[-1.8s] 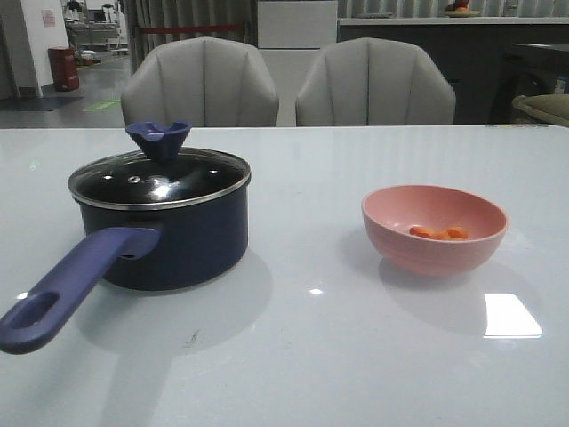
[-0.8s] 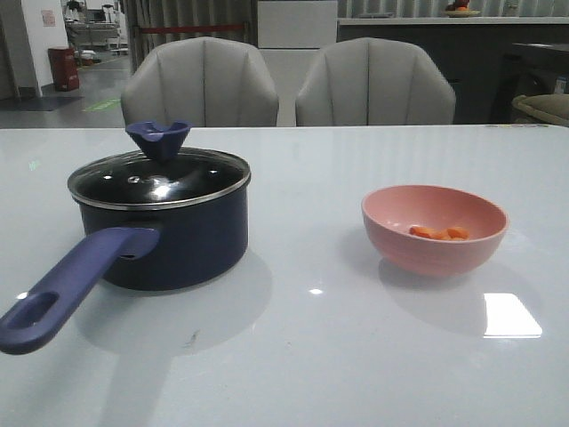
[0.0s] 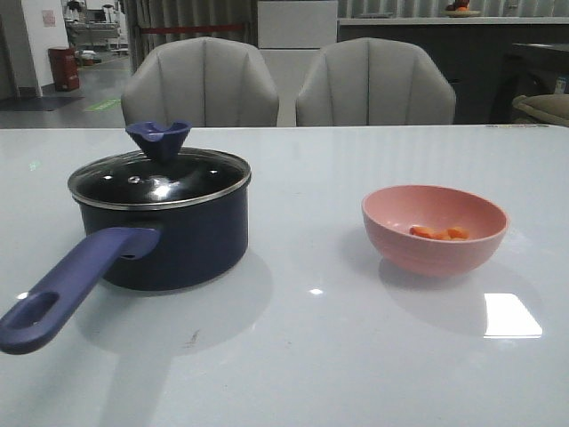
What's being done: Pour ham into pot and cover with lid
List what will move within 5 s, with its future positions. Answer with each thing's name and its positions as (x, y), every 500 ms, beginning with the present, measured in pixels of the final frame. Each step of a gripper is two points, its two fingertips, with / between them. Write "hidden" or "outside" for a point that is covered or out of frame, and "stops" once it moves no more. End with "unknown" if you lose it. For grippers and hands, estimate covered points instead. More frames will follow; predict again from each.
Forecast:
glass lid with blue knob: (159, 172) (159, 172) (159, 172) (159, 172) (159, 172) (159, 172) (159, 172) (159, 172) (118, 119) hidden hidden
left gripper: outside outside outside outside (85, 85)/(164, 84) (110, 112)/(189, 114) (124, 143)/(202, 146) (127, 149)/(201, 152) (88, 95)/(160, 97) outside outside

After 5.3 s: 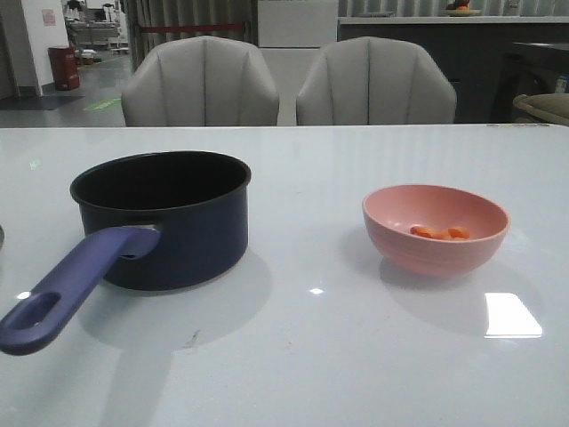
glass lid with blue knob: (1, 238) (2, 254) stops
pink bowl: (435, 230) (435, 230) (435, 230) (435, 230) (435, 230) (435, 230) (435, 230) (435, 230) (432, 227) (387, 184) (284, 92)
orange ham slices: (439, 235) (439, 235) (439, 235) (439, 235) (439, 235) (439, 235) (439, 235) (439, 235) (436, 234) (391, 194) (287, 104)
right gripper: outside outside outside outside outside outside outside outside (478, 210)/(525, 213) (430, 184)/(452, 185) (326, 86)/(347, 87)

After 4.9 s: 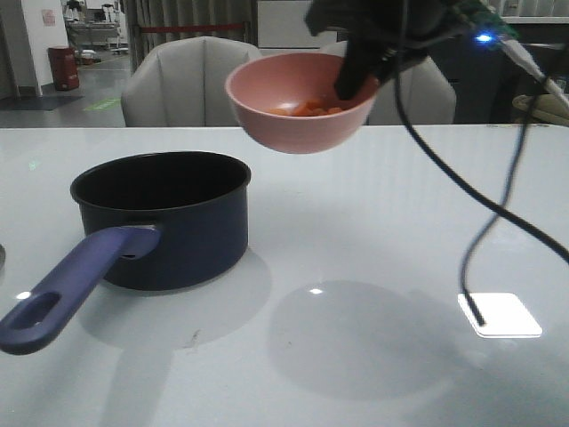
pink bowl: (301, 101) (209, 50) (159, 49) (149, 63) (159, 81) (226, 98) (294, 115) (399, 139) (428, 235) stops
orange ham slices: (306, 112) (207, 69) (167, 95) (160, 133) (144, 171) hidden hidden hidden hidden hidden hidden
right gripper: (343, 96)/(365, 96) (253, 44)/(272, 45) (172, 40)/(189, 30) (171, 89)/(189, 72) (189, 119)/(210, 106) (260, 118)/(281, 108) (331, 116)/(352, 111) (436, 133)/(458, 132) (466, 230)/(487, 228) (461, 176)/(509, 175) outside

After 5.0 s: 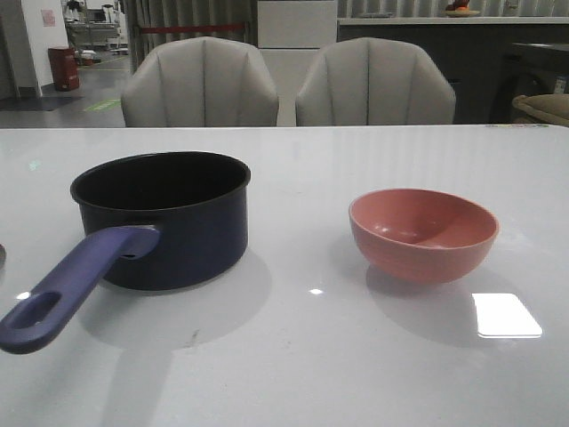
glass lid with blue knob: (2, 256) (2, 256) (2, 256) (2, 256) (2, 256) (2, 256) (2, 256) (2, 256) (2, 256) (2, 250) (3, 240)

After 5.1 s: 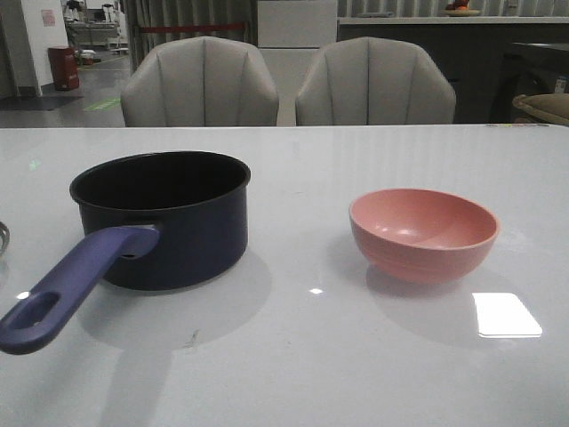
glass lid with blue knob: (3, 238) (54, 182) (106, 126) (152, 152) (156, 168) stops
left gripper: outside outside (73, 103)/(140, 109) (120, 134)/(185, 140) (127, 150)/(192, 156) (111, 111)/(180, 117) (84, 45)/(161, 53) outside outside outside outside

